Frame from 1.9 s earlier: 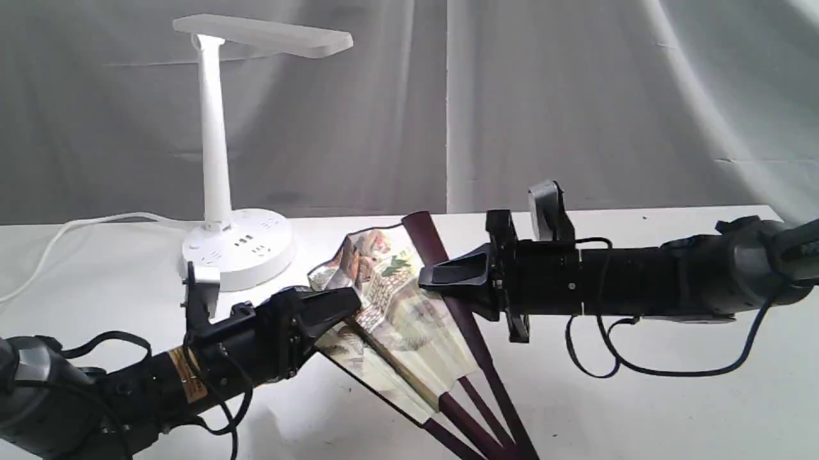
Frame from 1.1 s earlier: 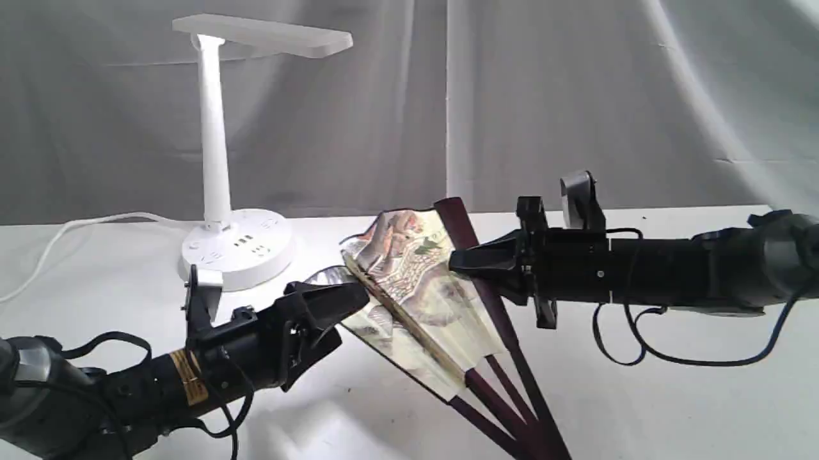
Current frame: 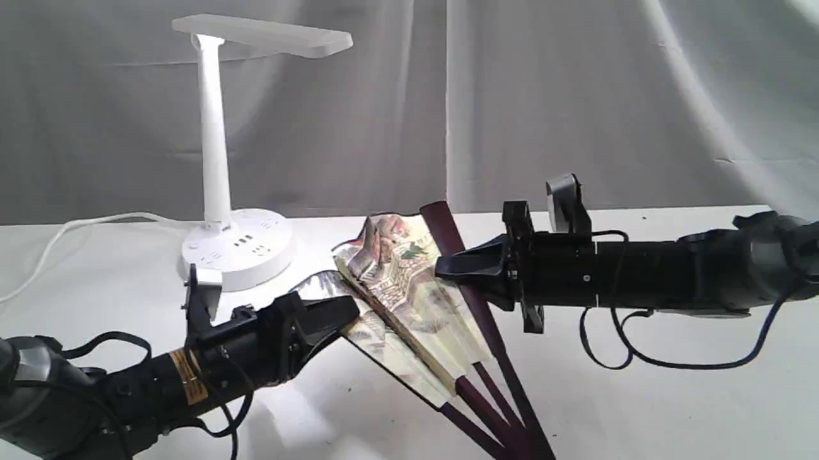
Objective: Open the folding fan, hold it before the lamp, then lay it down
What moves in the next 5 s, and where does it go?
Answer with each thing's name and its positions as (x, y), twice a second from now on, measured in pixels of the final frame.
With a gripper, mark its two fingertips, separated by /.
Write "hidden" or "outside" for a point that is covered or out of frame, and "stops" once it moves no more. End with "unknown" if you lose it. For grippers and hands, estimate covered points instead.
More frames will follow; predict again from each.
painted folding fan: (416, 325) (407, 327) (405, 329) (404, 330) (403, 330) (401, 333) (403, 334) (405, 335) (408, 336) (427, 330) (441, 322)
robot's left gripper: (350, 318)/(357, 307) (336, 336)/(347, 304) (337, 332)/(346, 305) (341, 311)/(343, 305) (342, 310)/(344, 304) (346, 311)/(346, 309) (353, 315)/(353, 314) (362, 315)/(363, 314) stops
robot's right gripper: (431, 271)/(432, 275) (420, 277)/(421, 280) (420, 277)/(421, 280) (421, 280)/(422, 283) (421, 281)/(422, 284) (416, 274)/(426, 299) (414, 264)/(425, 286) (418, 276)/(422, 283) (418, 281)/(420, 283) (464, 262)/(465, 265) (502, 249)/(503, 252)

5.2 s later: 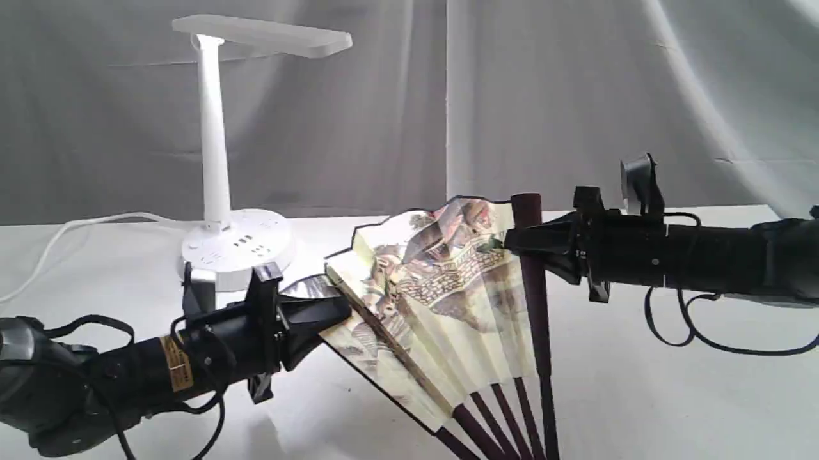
painted folding fan: (444, 318) (429, 300) (452, 281) (458, 268) (450, 259) (447, 255) (443, 251) (438, 216) (431, 172) (418, 141) (409, 138)
robot's left gripper: (344, 311)/(344, 309) (302, 302)/(302, 301) (269, 299)/(269, 298) (254, 300)/(254, 299) (227, 304)/(227, 302) (221, 309)/(221, 308) (214, 291)/(214, 289) (204, 278)/(204, 276) (187, 230)/(187, 229) (173, 195)/(173, 193) (162, 183)/(161, 181)
robot's right gripper: (506, 241)/(507, 244) (543, 225)/(544, 229) (615, 224)/(615, 228) (657, 238)/(657, 242) (663, 247)/(663, 252) (667, 249)/(667, 254) (667, 247)/(667, 252) (668, 218)/(668, 224) (672, 141)/(672, 146) (677, 126)/(676, 132) (672, 130)/(671, 136)

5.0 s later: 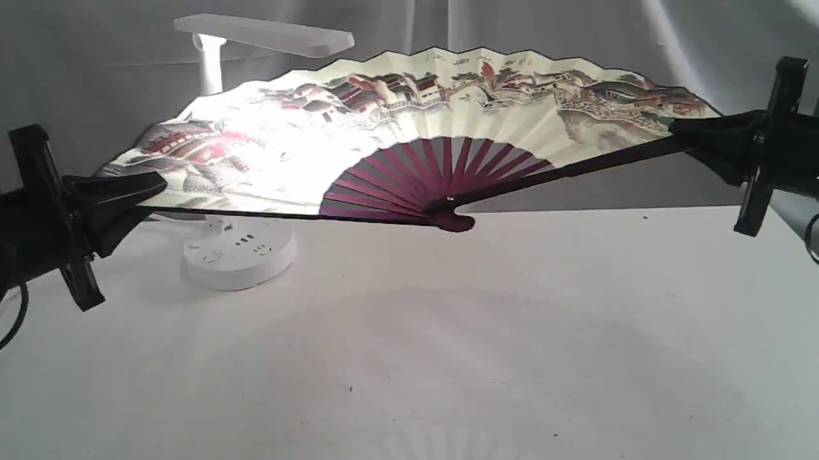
painted folding fan: (409, 138) (404, 139) (402, 143) (403, 151) (408, 164) (412, 176) (402, 144) (400, 135) (401, 134) (403, 147) (411, 220)
robot's left gripper: (162, 183)/(161, 181) (154, 179)/(154, 177) (149, 181)/(149, 180) (146, 184)/(145, 183) (148, 189)/(148, 187) (160, 205)/(160, 203) (148, 173)/(148, 172) (129, 138)/(128, 136) (128, 136)/(128, 134) (137, 173)/(137, 171) (149, 241)/(149, 239)
robot's right gripper: (672, 130)/(671, 136) (670, 135)/(669, 141) (664, 139)/(664, 145) (664, 143)/(663, 149) (663, 143)/(663, 149) (663, 171)/(662, 176) (670, 145)/(669, 151) (677, 114)/(676, 120) (677, 114)/(676, 120) (670, 145)/(669, 150) (656, 222)/(656, 227)

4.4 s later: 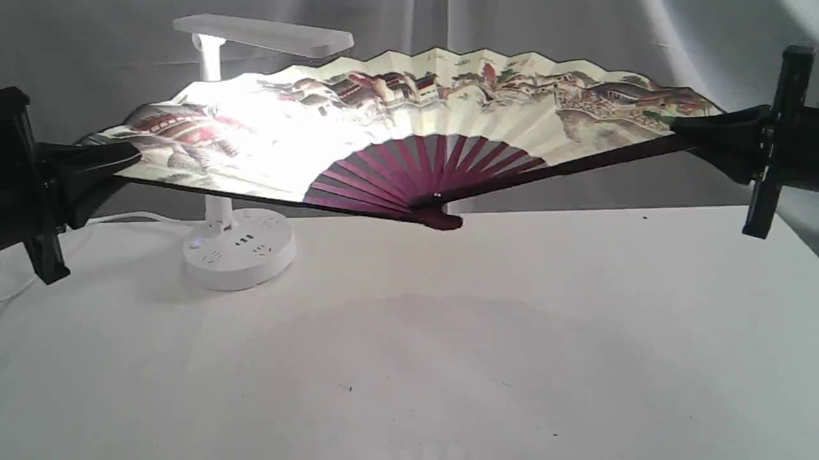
painted folding fan: (402, 133) (409, 206) (417, 279) (420, 326) (421, 356) (423, 381) (434, 382) (442, 381) stops
robot's left gripper: (135, 157)/(134, 155) (148, 230)/(148, 228) (152, 304)/(153, 302) (151, 375)/(152, 372) (145, 417)/(146, 415) (143, 420)/(146, 415) outside/(153, 419) (78, 439)/(135, 397) (90, 358)/(94, 357) (56, 349)/(56, 348) (69, 345)/(69, 345)
robot's right gripper: (673, 130)/(672, 136) (658, 214)/(658, 219) (656, 281)/(656, 286) (660, 330)/(661, 336) (663, 368)/(665, 375) (658, 375)/(660, 382) (660, 359)/(687, 404) (733, 354)/(803, 387) outside (771, 261)/(771, 261) outside

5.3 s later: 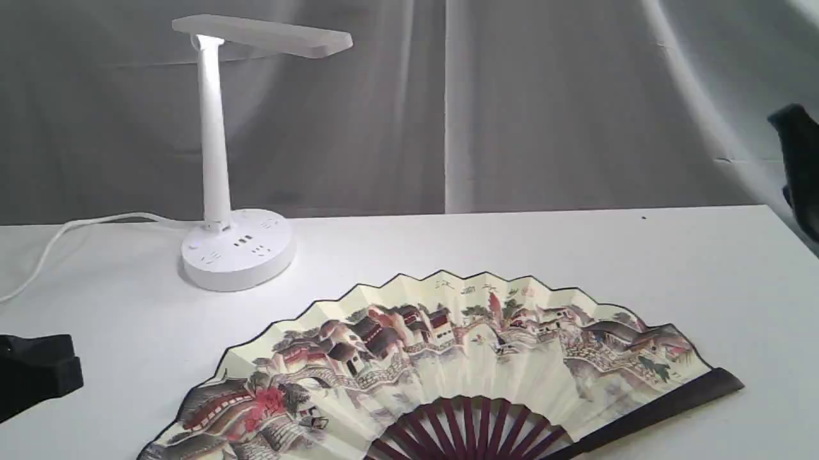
robot's left gripper: (69, 345)/(69, 345) (68, 345)/(68, 345) (68, 345)/(68, 345) (68, 345)/(68, 345) (68, 345)/(68, 345) outside outside outside outside outside outside
robot's right gripper: (788, 173)/(788, 173) (729, 158)/(729, 158) outside outside outside outside outside outside outside (751, 288)/(751, 288) (809, 355)/(809, 355)

